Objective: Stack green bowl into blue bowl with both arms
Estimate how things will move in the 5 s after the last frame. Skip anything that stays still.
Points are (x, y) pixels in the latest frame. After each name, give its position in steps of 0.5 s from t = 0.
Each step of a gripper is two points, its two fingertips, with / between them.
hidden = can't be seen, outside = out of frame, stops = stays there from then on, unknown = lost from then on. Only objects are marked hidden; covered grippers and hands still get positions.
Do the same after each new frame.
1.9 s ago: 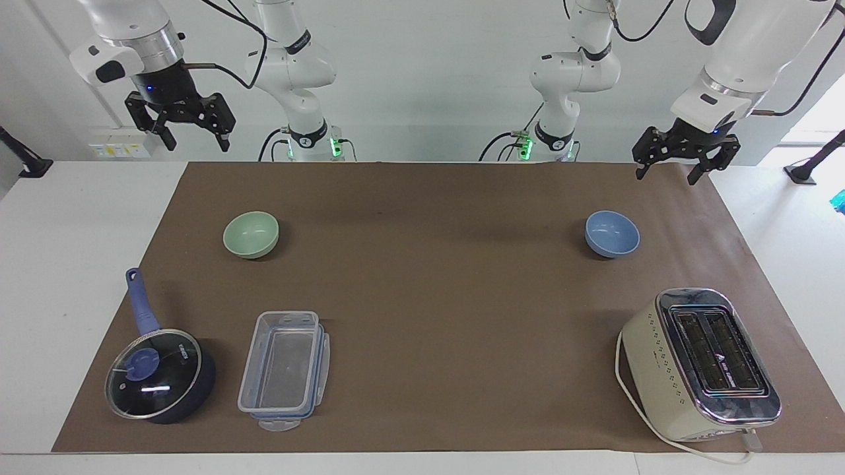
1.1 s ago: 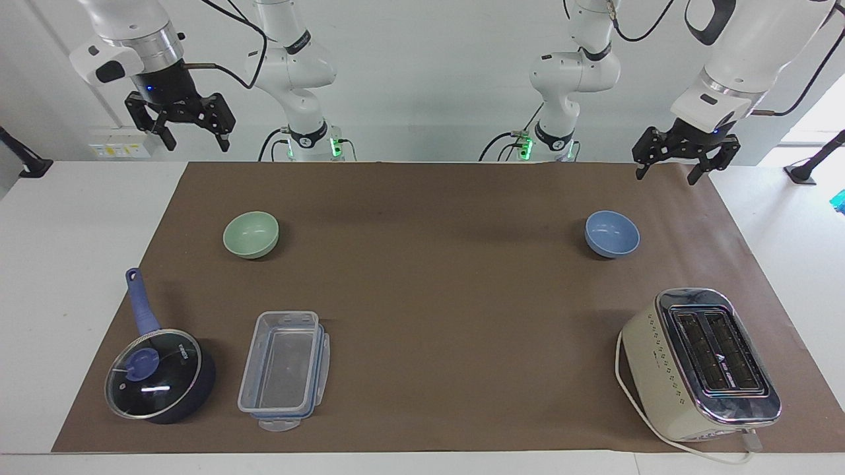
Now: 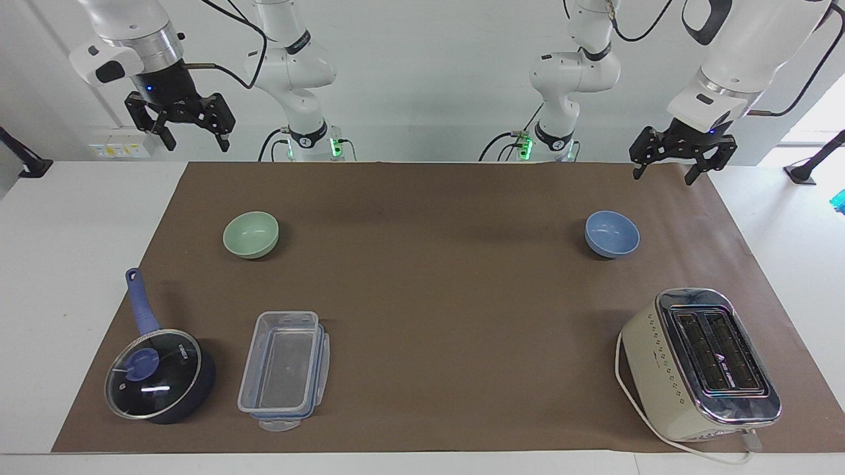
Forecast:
blue bowl: (613, 234) (613, 234) (613, 234) (613, 234) (613, 234) (613, 234) (613, 234) (607, 226) (581, 222) (522, 227) (467, 233)
robot's left gripper: (640, 176)/(688, 181) (640, 176)/(688, 181) (641, 178)/(688, 183) (645, 195)/(687, 199) (654, 207)/(689, 214) (639, 214)/(668, 223) (627, 224)/(651, 231) (623, 230)/(631, 232) (612, 228)/(614, 228) (535, 235)/(536, 235) (480, 235)/(481, 235)

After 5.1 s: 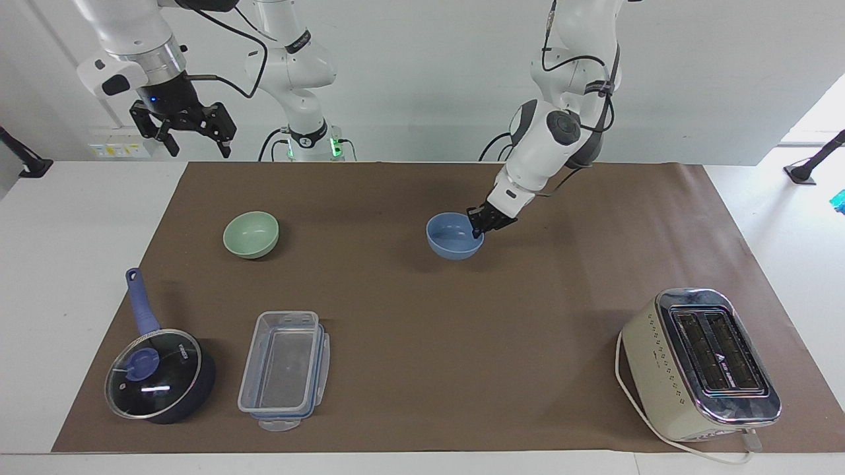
blue bowl: (454, 235) (446, 249) stops
robot's left gripper: (476, 237)/(478, 237) (463, 246)/(472, 246) (473, 242)/(506, 242) (547, 205)/(586, 211) (606, 185)/(649, 190) (628, 172)/(674, 178) (636, 174)/(683, 181) stops
robot's right gripper: (177, 152)/(225, 154) (178, 152)/(226, 154) (178, 152)/(226, 154) (178, 152)/(226, 154) (178, 152)/(226, 154) (178, 152)/(226, 154) (191, 172)/(237, 173) (209, 226)/(248, 225) (207, 238)/(243, 235) (210, 243)/(246, 239) (225, 245)/(238, 244)

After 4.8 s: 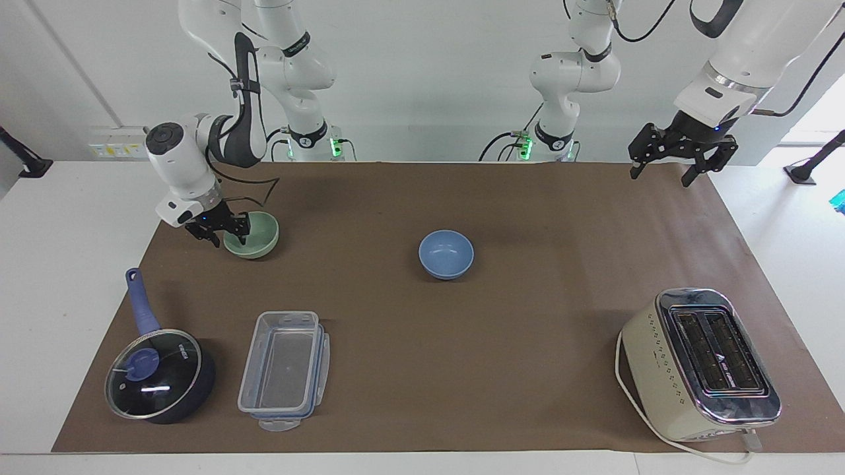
green bowl: (251, 235) (255, 235) (264, 218) (306, 213) (382, 215) (433, 223) (444, 232) (448, 237) (449, 238) (447, 241) (446, 248)
robot's right gripper: (218, 245)/(243, 242) (229, 241)/(231, 240) (235, 224)/(238, 224) (310, 219)/(313, 219) (393, 224)/(395, 224) (418, 235)/(420, 234) (423, 241)/(425, 241) (420, 243)/(422, 243) (424, 244)/(425, 244) (420, 248)/(422, 248) (420, 252)/(425, 251)

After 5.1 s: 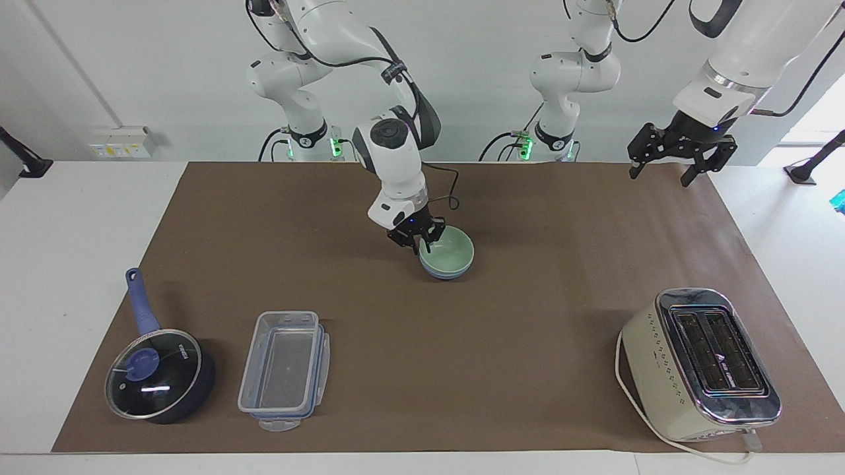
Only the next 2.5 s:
robot's right gripper: (416, 253)/(429, 251) (385, 251)/(422, 247) (310, 220)/(352, 222) (246, 198)/(288, 203) (209, 183)/(252, 188) (191, 146)/(239, 148)

